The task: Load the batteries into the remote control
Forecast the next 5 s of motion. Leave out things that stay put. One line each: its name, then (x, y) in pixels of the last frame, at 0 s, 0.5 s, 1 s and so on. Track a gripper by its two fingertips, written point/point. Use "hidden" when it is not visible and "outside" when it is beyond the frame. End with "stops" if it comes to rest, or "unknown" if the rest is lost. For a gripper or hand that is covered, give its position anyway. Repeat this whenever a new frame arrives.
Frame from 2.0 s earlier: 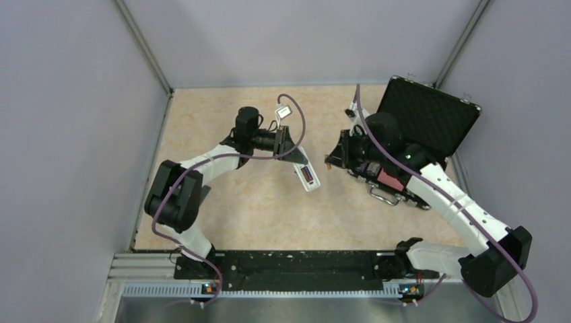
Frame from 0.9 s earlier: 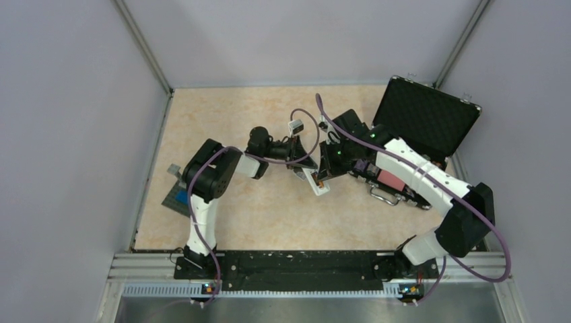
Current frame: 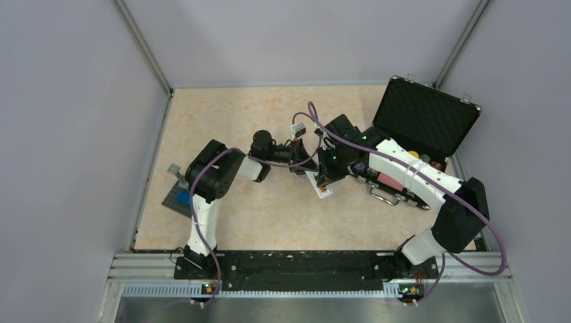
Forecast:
robot's right gripper: (320, 185)/(320, 185) (316, 185)/(322, 184) (319, 181)/(324, 180) (321, 181)/(325, 180) (324, 191)/(325, 190) (322, 190)/(323, 189) (321, 191)/(322, 190) (321, 192)/(322, 191) (322, 192)/(322, 192) (320, 193)/(320, 193) (318, 196)/(318, 196)

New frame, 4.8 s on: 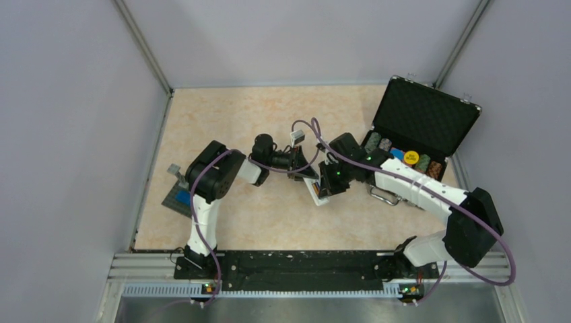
white remote control: (314, 187) (315, 189) (315, 186) (286, 170) (264, 165) (251, 163) (250, 162) (258, 163) (278, 167) (290, 169) (291, 170)
orange and black battery: (317, 189) (318, 191) (317, 188) (289, 173) (269, 169) (257, 167) (256, 165) (262, 166) hidden hidden hidden
robot's left gripper: (319, 179)/(320, 177) (320, 180)/(320, 178) (318, 176)/(319, 174) (285, 159)/(287, 156) (260, 158)/(262, 156) (248, 156)/(251, 153) (249, 157)/(251, 154) (256, 157)/(258, 154) (281, 159)/(283, 157) (289, 159)/(292, 157) (290, 160)/(292, 159)
robot's right gripper: (319, 196)/(319, 196) (316, 194)/(316, 194) (315, 174)/(315, 174) (316, 170)/(331, 167) (307, 180)/(320, 172) (300, 183)/(310, 172) (301, 178)/(304, 175) (300, 175)/(303, 172) (297, 172)/(300, 168) (299, 176)/(302, 173) (300, 177)/(304, 174)

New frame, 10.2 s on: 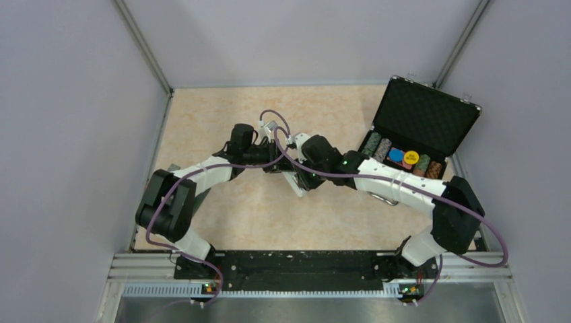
white remote control: (294, 178) (294, 178) (294, 178) (294, 178) (295, 178) (295, 178) (295, 176) (295, 163) (294, 147) (291, 140) (292, 135)
white battery cover: (297, 181) (297, 181) (297, 181) (298, 181) (298, 181) (299, 181) (299, 179) (300, 165) (299, 147) (297, 140) (297, 135)
robot's left gripper: (295, 170)/(298, 169) (295, 170)/(298, 169) (295, 170)/(298, 169) (295, 170)/(298, 169) (296, 169)/(299, 168) (298, 171)/(300, 170) (296, 168)/(298, 166) (294, 155)/(295, 152) (292, 138)/(293, 135) (290, 131)/(291, 128) (290, 127)/(291, 123)
robot's right gripper: (300, 183)/(304, 181) (300, 183)/(303, 180) (300, 182)/(303, 180) (299, 183)/(303, 180) (300, 182)/(304, 179) (295, 175)/(305, 169) (298, 168)/(315, 161) (307, 152)/(328, 154) (303, 141)/(319, 146) (303, 141)/(314, 145) (302, 137)/(308, 139)

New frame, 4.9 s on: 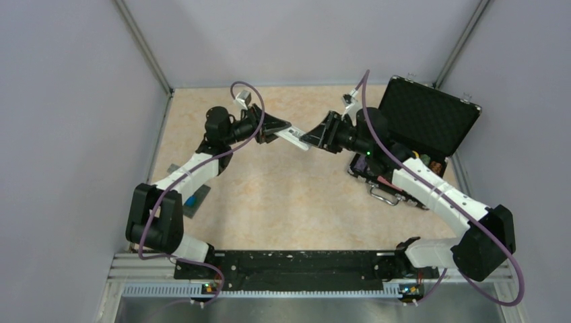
white battery cover: (297, 136) (297, 132) (297, 132) (298, 136) (300, 142) (300, 148) (294, 144) (289, 143) hidden hidden hidden
robot's left gripper: (291, 127)/(291, 123) (290, 124)/(290, 120) (289, 122)/(290, 119) (290, 121)/(291, 119) (298, 130)/(299, 129) (299, 134)/(300, 134) (291, 124)/(296, 123) (285, 128)/(297, 120) (285, 133)/(295, 127) (286, 133)/(297, 131) (297, 117)/(303, 121)
robot's right gripper: (302, 138)/(309, 140) (302, 134)/(307, 136) (302, 134)/(306, 135) (301, 135)/(305, 137) (299, 137)/(311, 138) (298, 154)/(300, 152) (296, 147)/(297, 146) (286, 148)/(290, 146) (288, 149)/(292, 147) (292, 143)/(304, 135) (293, 144)/(291, 132)

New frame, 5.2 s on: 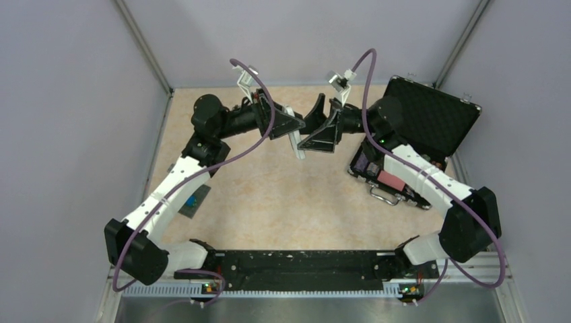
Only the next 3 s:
white remote control: (295, 133) (295, 131) (296, 136) (306, 151) (321, 170) stops
robot's left gripper: (302, 116)/(305, 121) (303, 115)/(305, 120) (291, 114)/(303, 119) (219, 130)/(244, 121) (213, 152)/(237, 141) (211, 168)/(234, 153) (204, 172)/(228, 162)
robot's right gripper: (297, 145)/(290, 132) (291, 147)/(286, 139) (285, 142)/(285, 138) (304, 162)/(313, 162) (314, 174)/(325, 174) (317, 174)/(335, 174) (352, 143)/(380, 148)

